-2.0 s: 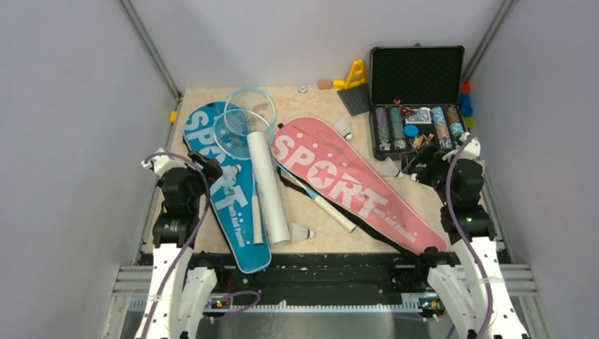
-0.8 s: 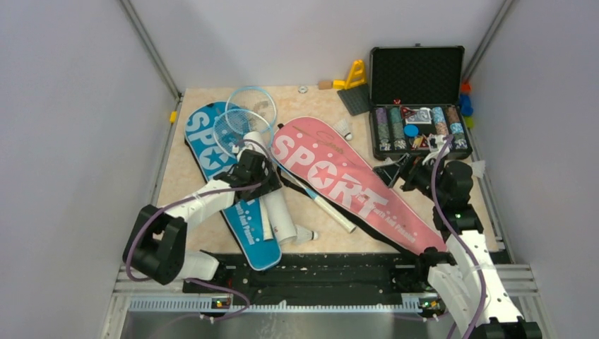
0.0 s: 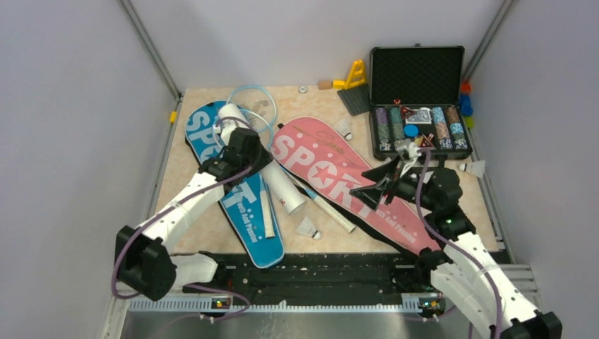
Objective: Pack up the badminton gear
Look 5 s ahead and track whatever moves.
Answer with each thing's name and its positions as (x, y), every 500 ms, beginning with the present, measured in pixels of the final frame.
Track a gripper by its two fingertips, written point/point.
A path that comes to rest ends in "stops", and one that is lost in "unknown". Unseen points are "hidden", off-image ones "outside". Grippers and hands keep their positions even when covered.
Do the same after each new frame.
white shuttlecock tube: (261, 158) (254, 151) (258, 154) (252, 155) (229, 154) (226, 159) (232, 161) (240, 164) (259, 160) (270, 168) (279, 165)
clear plastic tube lid: (297, 207) (303, 196) (307, 196) (314, 192) (325, 193) (306, 202) (300, 204) stops
robot's left gripper: (259, 164)/(270, 156) (253, 155)/(260, 145) (258, 158)/(263, 147) (248, 157)/(253, 145) (229, 158)/(234, 145) (227, 165)/(231, 152) (234, 166)/(237, 153) (243, 167)/(247, 153) (237, 180)/(257, 164) (266, 166)/(283, 192) (276, 156)/(289, 181)
robot's right gripper: (350, 189)/(361, 173) (318, 195)/(325, 174) (308, 189)/(310, 182) (326, 187)/(326, 186) (332, 186)/(332, 186) (306, 196)/(317, 192) (301, 190)/(311, 177) (298, 180)/(299, 179) (313, 158)/(313, 158) (315, 156)/(315, 156) (318, 157)/(319, 157)

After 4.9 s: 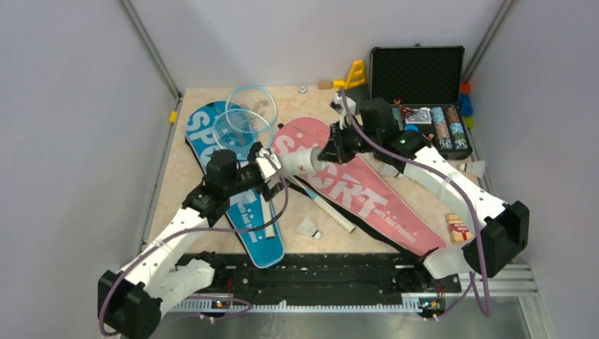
white shuttlecock tube: (279, 167) (279, 156) (260, 154) (227, 157) (198, 161) (223, 168) (249, 178) (252, 178) (239, 177) (207, 175) (180, 172)
white shuttlecock: (308, 228) (308, 228) (308, 228) (308, 228) (308, 228) (306, 210) (292, 121) (268, 128) (241, 140) (185, 138) (139, 136)
robot's left gripper: (276, 157)/(289, 182) (283, 154)/(289, 170) (267, 124)/(279, 137) (198, 131)/(217, 128) (196, 152)/(214, 148) (225, 158)/(242, 162) (255, 168)/(267, 179) (258, 170)/(270, 182) (245, 162)/(259, 171) (182, 160)/(199, 154) (174, 166)/(190, 157)
robot's right gripper: (319, 157)/(319, 157) (321, 146)/(323, 145) (338, 135)/(359, 125) (307, 213)/(320, 195) (300, 233)/(308, 212) (300, 214)/(306, 204) (296, 111)/(307, 102) (267, 133)/(278, 120) (266, 140)/(286, 119) (265, 186)/(275, 162) (251, 209)/(254, 188)

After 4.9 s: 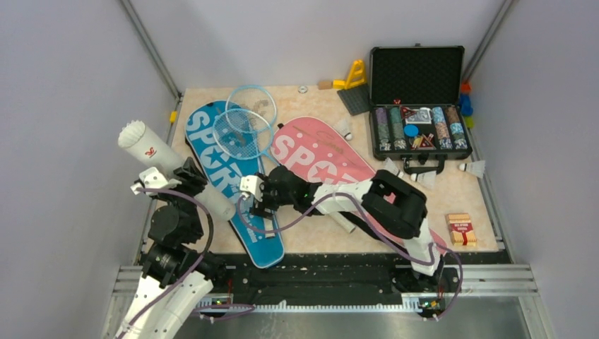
white shuttlecock tube: (178, 172) (193, 169) (236, 170) (273, 178) (277, 181) (273, 179) (277, 177) (278, 178) (270, 169) (263, 161) (261, 160)
white shuttlecock: (136, 137) (165, 131) (240, 142) (302, 164) (306, 171) hidden hidden hidden hidden hidden hidden
white shuttlecock: (246, 196) (256, 184) (297, 173) (327, 170) (316, 169) (308, 162) (310, 162) (304, 165) (289, 143) (279, 126) (276, 125)
robot's left gripper: (173, 166)/(189, 158) (182, 162)/(200, 157) (247, 158)/(261, 167) (282, 170)/(287, 187) (286, 176)/(290, 192) (284, 170)/(289, 186) (291, 171)/(295, 188) (291, 175)/(295, 191) (278, 157)/(287, 171) (264, 149)/(277, 160) (264, 150)/(277, 160)
robot's right gripper: (253, 212)/(256, 190) (250, 187)/(250, 187) (305, 148)/(305, 147) (347, 164)/(347, 164) (318, 165)/(318, 165) (308, 157)/(315, 150) (312, 159)/(334, 140) (297, 165)/(317, 146) (318, 141)/(342, 124) (333, 109)/(355, 106) (333, 126)/(350, 119)

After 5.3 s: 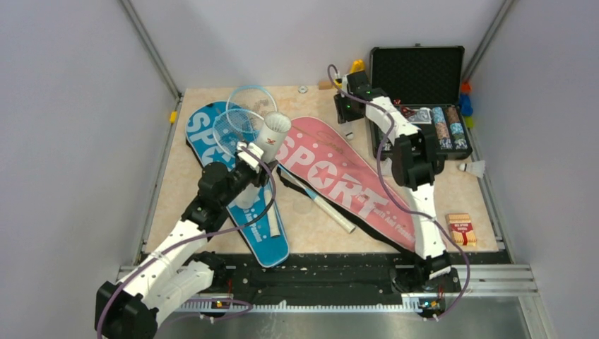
white shuttlecock tube: (261, 160) (269, 162) (270, 161) (264, 163) (259, 164) (259, 164) (261, 164) (265, 165) (265, 166) (267, 169) (269, 175)
white shuttlecock: (346, 129) (304, 100) (301, 163) (298, 155) (298, 152) (299, 144) (300, 112) (277, 100) (273, 119) (278, 133) (287, 144)
robot's left gripper: (264, 150)/(277, 160) (274, 152)/(286, 164) (275, 152)/(286, 163) (268, 152)/(281, 161) (262, 154)/(276, 162) (262, 154)/(275, 163) (266, 156)/(278, 165) (271, 155)/(283, 165) (271, 157)/(283, 166) (272, 158)/(284, 170) (277, 166)/(287, 179)
robot's right gripper: (339, 122)/(347, 120) (320, 70)/(327, 63) (293, 98)/(302, 87) (311, 151)/(333, 144) (293, 147)/(314, 141) (295, 148)/(296, 148) (298, 88)/(298, 88) (268, 90)/(269, 90) (266, 129)/(273, 118) (280, 122)/(301, 101) (289, 147)/(307, 123)

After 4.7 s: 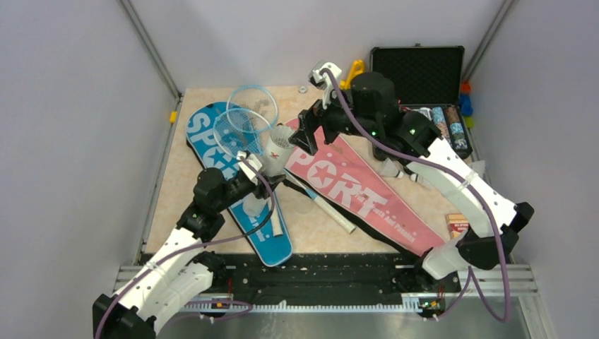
white shuttlecock: (283, 138) (289, 146) (290, 149) (285, 147) (282, 148) (282, 148) (284, 152) (285, 155) hidden hidden hidden
white shuttlecock: (390, 169) (390, 169) (390, 169) (390, 169) (390, 169) (370, 141) (332, 134) (297, 150) (286, 151) stops
robot's left gripper: (275, 162)/(285, 174) (281, 170)/(289, 185) (279, 168)/(287, 182) (274, 167)/(284, 180) (272, 167)/(282, 181) (271, 167)/(282, 180) (276, 171)/(285, 185) stops
robot's right gripper: (289, 139)/(310, 115) (284, 156)/(299, 131) (300, 141)/(320, 116) (362, 139)/(392, 139) (380, 161)/(400, 164) (389, 156)/(389, 156) (329, 127)/(329, 127) (296, 140)/(296, 140) (283, 145)/(287, 141) (282, 163)/(298, 138) (277, 162)/(293, 136)

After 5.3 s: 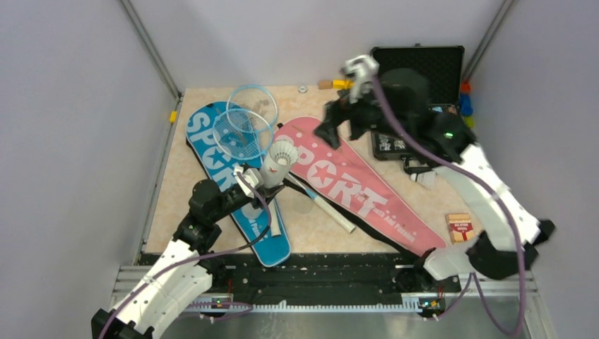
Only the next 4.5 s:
white shuttlecock: (425, 179) (425, 179) (425, 179) (416, 177) (372, 167) (328, 157) (289, 149) stops
robot's right gripper: (313, 131)/(338, 111) (423, 137)/(445, 150) (429, 161)/(445, 173) (427, 176)/(427, 176) (372, 137)/(372, 137) (304, 140)/(304, 139) (289, 154)/(289, 153) (280, 156)/(284, 151) (340, 123)/(370, 109) (465, 125)/(498, 134)

